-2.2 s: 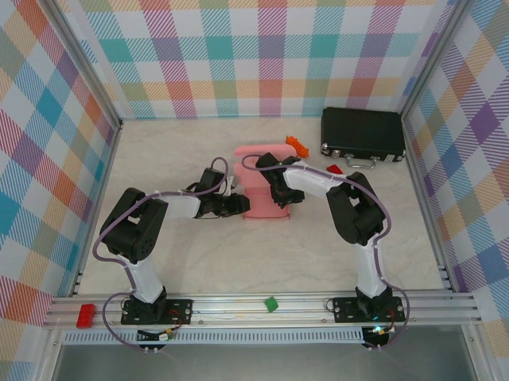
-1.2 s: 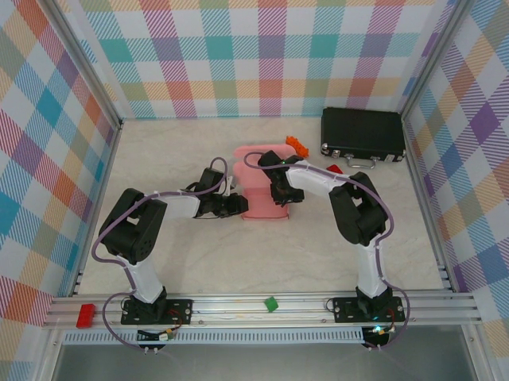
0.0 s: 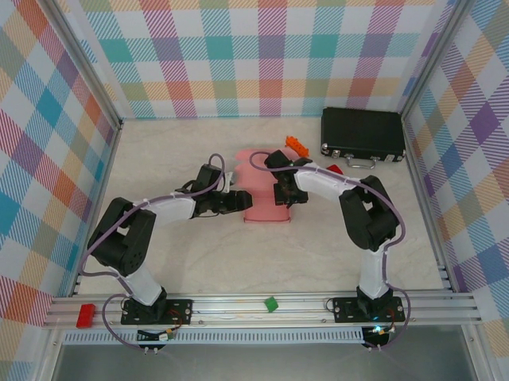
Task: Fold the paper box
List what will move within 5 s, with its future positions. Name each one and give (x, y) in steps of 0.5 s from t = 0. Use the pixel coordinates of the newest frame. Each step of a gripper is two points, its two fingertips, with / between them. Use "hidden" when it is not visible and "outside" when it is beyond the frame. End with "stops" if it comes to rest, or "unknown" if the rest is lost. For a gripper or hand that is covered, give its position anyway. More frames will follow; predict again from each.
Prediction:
pink paper box: (266, 187) (267, 187) (267, 187) (267, 187) (267, 187) (267, 187) (267, 187) (267, 187) (268, 187) (270, 181) (268, 175)
robot's left gripper: (241, 206)/(252, 203) (227, 194)/(240, 194) (209, 168)/(228, 169) (226, 164)/(242, 166) (235, 164)/(248, 166) (239, 166)/(247, 167) (238, 169)/(245, 170) (238, 170)/(243, 170) (239, 169)/(241, 169) (242, 166)/(242, 166) (242, 156)/(242, 156)
robot's right gripper: (283, 200)/(297, 199) (288, 189)/(306, 187) (312, 169)/(329, 169) (299, 165)/(312, 162) (290, 168)/(300, 164) (290, 170)/(299, 167) (291, 171)/(297, 169) (292, 172)/(297, 170) (292, 171)/(295, 170) (294, 165)/(295, 165) (293, 161)/(293, 160)

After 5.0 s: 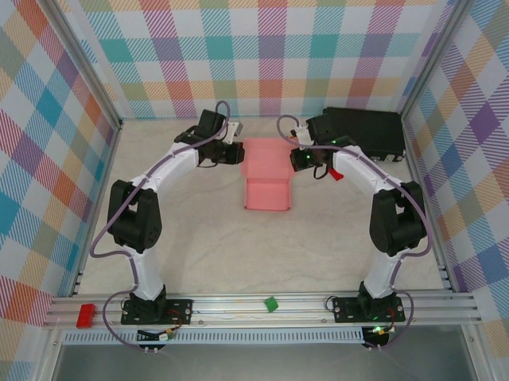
pink paper box: (268, 175) (264, 178) (263, 181) (264, 185) (265, 188) (266, 192) (267, 195) (268, 197) (269, 198) stops
robot's left gripper: (242, 156)/(242, 156) (238, 161)/(238, 161) (239, 167)/(239, 167) (239, 169)/(239, 169) (240, 173)/(240, 173) (240, 180)/(240, 180) (243, 184)/(243, 184) (243, 185)/(246, 186) (246, 187)/(246, 187) (247, 188)/(250, 188) (251, 194)/(253, 194)
robot's right gripper: (293, 161)/(294, 161) (287, 164)/(287, 164) (287, 168)/(287, 168) (287, 171)/(288, 171) (288, 174)/(288, 174) (290, 179)/(291, 179) (290, 182)/(291, 182) (291, 184)/(291, 184) (292, 184)/(292, 185) (293, 187)/(293, 187) (296, 192)/(296, 192)

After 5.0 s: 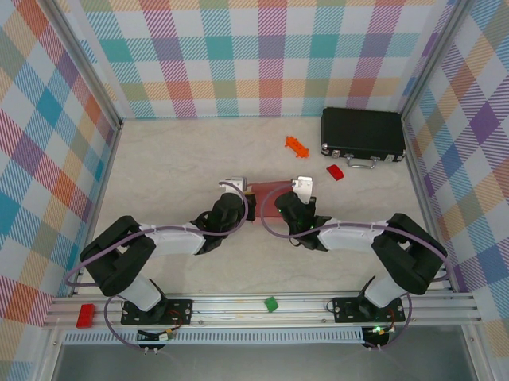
robot's left gripper: (251, 194)/(252, 194) (251, 198)/(251, 198) (246, 195)/(246, 195) (244, 196)/(244, 196) (242, 200)/(243, 201) (240, 206)/(245, 207) (239, 210)/(244, 211) (236, 211)/(243, 213) (229, 212)/(242, 216) (219, 215)/(236, 220) (192, 218)/(214, 218)
robot's right gripper: (296, 192)/(296, 192) (297, 196)/(297, 196) (291, 193)/(292, 194) (289, 195)/(290, 195) (288, 200)/(290, 200) (291, 206)/(295, 206) (291, 210)/(297, 210) (291, 213)/(301, 213) (292, 215)/(308, 215) (292, 224)/(311, 221) (308, 233)/(328, 232)

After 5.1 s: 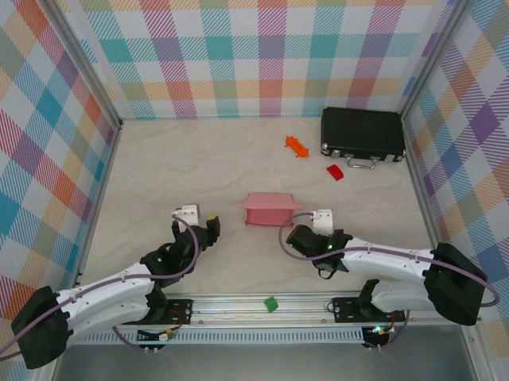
pink paper box: (270, 209) (270, 209) (270, 209) (270, 210) (270, 210) (266, 210) (262, 210) (259, 210) (257, 211) stops
robot's left gripper: (189, 217)/(212, 216) (180, 200)/(204, 196) (213, 178)/(235, 177) (234, 188)/(252, 189) (243, 201)/(256, 200) (246, 209)/(254, 209) (242, 213)/(249, 212) (239, 227)/(249, 225) (217, 216)/(239, 215) (221, 200)/(238, 202) (232, 203)/(243, 203)
robot's right gripper: (312, 233)/(333, 233) (333, 216)/(355, 221) (309, 187)/(328, 188) (290, 196)/(307, 196) (285, 202)/(298, 202) (285, 210)/(294, 210) (278, 202)/(285, 202) (261, 193)/(269, 191) (271, 181)/(287, 179) (278, 216)/(292, 220) (269, 213)/(281, 219)

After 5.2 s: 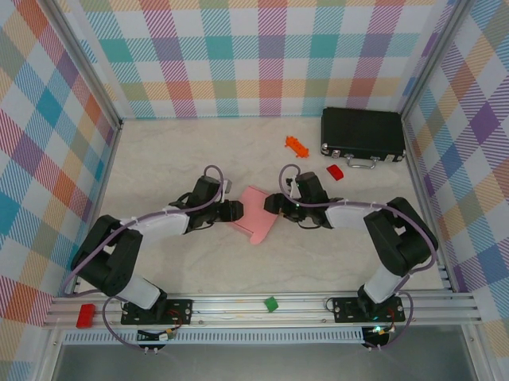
pink paper box: (255, 213) (255, 213) (255, 214) (253, 211) (250, 206) (248, 201) (247, 199) stops
robot's left gripper: (231, 210)/(242, 210) (225, 211)/(238, 210) (230, 210)/(240, 209) (231, 207)/(238, 206) (230, 205)/(236, 203) (230, 201)/(235, 199) (234, 204)/(238, 201) (229, 205)/(235, 201) (212, 206)/(222, 201) (208, 184)/(229, 182) (213, 184)/(234, 183)
robot's right gripper: (264, 206)/(277, 211) (262, 203)/(274, 207) (264, 211)/(270, 213) (263, 208)/(267, 210) (258, 203)/(263, 205) (253, 191)/(258, 194) (245, 185)/(250, 187) (245, 180)/(252, 183) (245, 177)/(254, 180) (260, 172)/(271, 175) (250, 191)/(259, 195)

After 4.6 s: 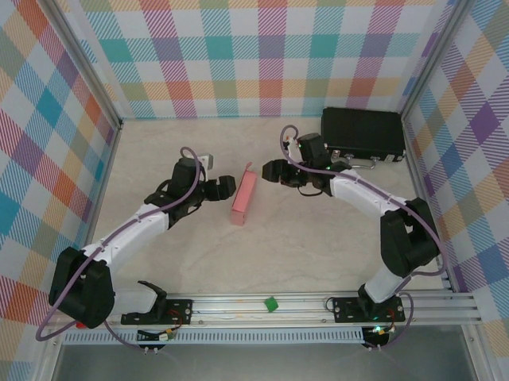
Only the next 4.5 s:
pink paper box: (243, 198) (243, 198) (243, 196) (242, 195) (243, 195) (244, 195) (246, 197) (256, 201) (262, 202) (262, 202)
robot's left gripper: (209, 183)/(231, 182) (213, 184)/(234, 184) (218, 189)/(238, 190) (223, 187)/(244, 190) (227, 184)/(249, 188) (233, 186)/(254, 194) (238, 190)/(250, 197) (253, 195)/(260, 207) (261, 194)/(262, 208) (262, 187)/(261, 210)
robot's right gripper: (261, 175)/(272, 177) (249, 191)/(258, 196) (246, 192)/(255, 196) (246, 190)/(256, 195) (261, 175)/(274, 180) (284, 189)/(297, 195) (294, 189)/(307, 196) (302, 192)/(315, 199) (304, 198)/(317, 205) (306, 199)/(319, 206)

